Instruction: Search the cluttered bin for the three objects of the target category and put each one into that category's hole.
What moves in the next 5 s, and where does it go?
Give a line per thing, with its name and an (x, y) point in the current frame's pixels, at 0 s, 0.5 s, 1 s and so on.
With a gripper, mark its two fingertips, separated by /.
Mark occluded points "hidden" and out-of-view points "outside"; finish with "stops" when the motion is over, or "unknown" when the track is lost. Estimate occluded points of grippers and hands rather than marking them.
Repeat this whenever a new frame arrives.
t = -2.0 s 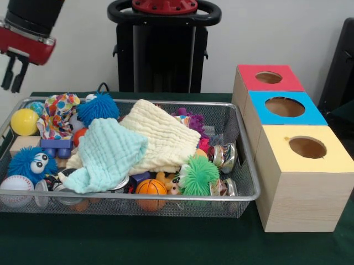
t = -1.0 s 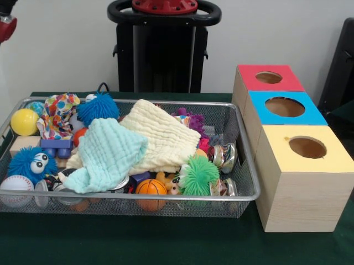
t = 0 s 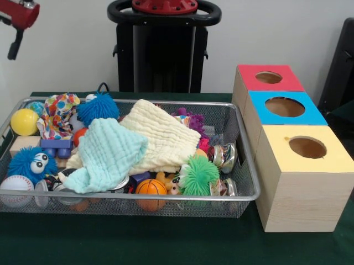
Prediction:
large polka-dot cloth: (57, 118) (57, 118) (57, 118) (57, 118) (56, 118) (58, 118) (60, 119) (59, 118) (60, 102) (70, 73) (119, 86)
mint green cloth: (106, 156) (106, 156) (106, 155) (102, 148) stops
gripper: (3, 55)/outside (67, 88)/(45, 82) (117, 122)/(98, 119) (80, 125)/(61, 121) (56, 117)/(37, 113) (66, 123)/(47, 119) (63, 128)/(63, 128) (59, 128)/(59, 128) (53, 96)/(53, 96) (64, 61)/(64, 61) (119, 81)/(119, 81)

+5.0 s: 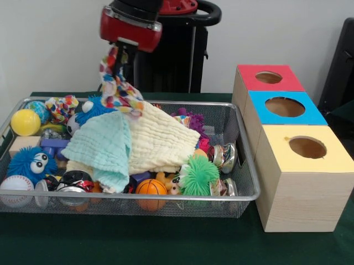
large polka-dot cloth: (119, 86) (143, 124) (145, 143) (146, 140) stops
gripper: (119, 81)/(119, 81) (146, 105)/(143, 104) (129, 112)/(107, 106) (106, 96)/(84, 88) (32, 73)/(10, 63) (11, 86)/outside (56, 116)/(36, 109) (69, 123)/(49, 118) (51, 120)/(32, 114) (53, 129)/(33, 123) (60, 141)/(41, 136)

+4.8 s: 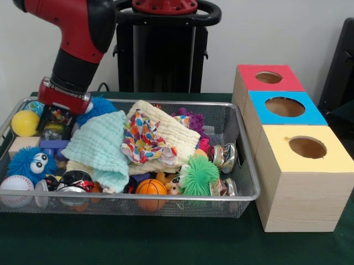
crushed clear plastic bottle: (53, 137) (53, 137) (52, 137) (53, 137) (54, 137) (53, 136) (48, 134) (44, 133) (41, 130) (36, 127) (35, 127)
yellow ball: (25, 124) (25, 124) (25, 124) (26, 124) (26, 124) (26, 124) (20, 127) (18, 129) (17, 130) (13, 139) (9, 150)
gripper: (58, 136)/(39, 131) (59, 144)/(41, 139) (56, 142)/(38, 137) (59, 143)/(41, 139) (60, 143)/(42, 138) (59, 145)/(46, 141) (44, 146)/(44, 146) (39, 145)/(39, 145) (41, 144)/(28, 140) (39, 143)/(20, 137) (29, 140)/(28, 140)

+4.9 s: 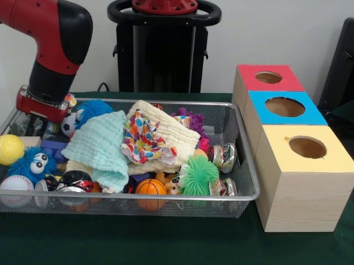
crushed clear plastic bottle: (35, 127) (35, 127) (35, 126) (35, 126) (35, 126) (35, 124) (35, 125) (35, 126) (35, 126) (35, 123) (33, 112)
gripper: (33, 141)/(25, 139) (28, 139)/(28, 139) (28, 139)/(28, 139) (37, 142)/(18, 136) (38, 140)/(19, 134) (37, 136)/(18, 130) (28, 135)/(27, 134) (27, 135)/(27, 135) (38, 138)/(19, 133) (38, 139)/(20, 134) (34, 122)/(15, 116)

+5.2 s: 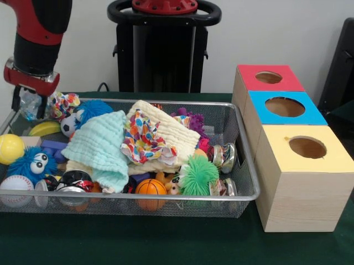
crushed clear plastic bottle: (32, 105) (38, 107) (49, 113) (60, 118) (61, 118) (60, 120) (57, 126) (57, 126) (57, 126) (57, 126) (56, 130)
globe ball: (33, 111) (34, 113) (39, 113) (34, 115) (33, 117) (33, 127) (37, 132) stops
small polka-dot cloth: (64, 105) (65, 105) (67, 105) (63, 105) (63, 105) (57, 107) (50, 110) stops
gripper: (34, 114)/(15, 109) (37, 112)/(18, 107) (48, 119)/(29, 115) (51, 120)/(48, 120) (51, 120)/(51, 120) (53, 117)/(53, 117) (61, 95)/(61, 95) (69, 89)/(63, 88) (83, 97)/(62, 94) (77, 96)/(57, 93) (54, 97)/(36, 93)

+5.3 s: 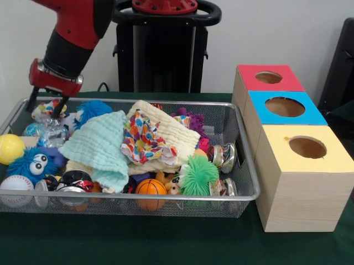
crushed clear plastic bottle: (54, 134) (49, 136) (50, 137) stops
globe ball: (35, 134) (34, 135) (32, 133) (35, 133) (51, 139) (50, 136) stops
purple toy block: (54, 155) (57, 161) stops
gripper: (48, 123)/(29, 118) (46, 132)/(27, 126) (34, 135)/(15, 128) (39, 131)/(21, 126) (70, 134)/(51, 132) (81, 133)/(61, 132) (82, 132)/(61, 131) (82, 133)/(62, 131) (64, 126)/(43, 124) (59, 124)/(41, 126) (108, 147)/(88, 147)

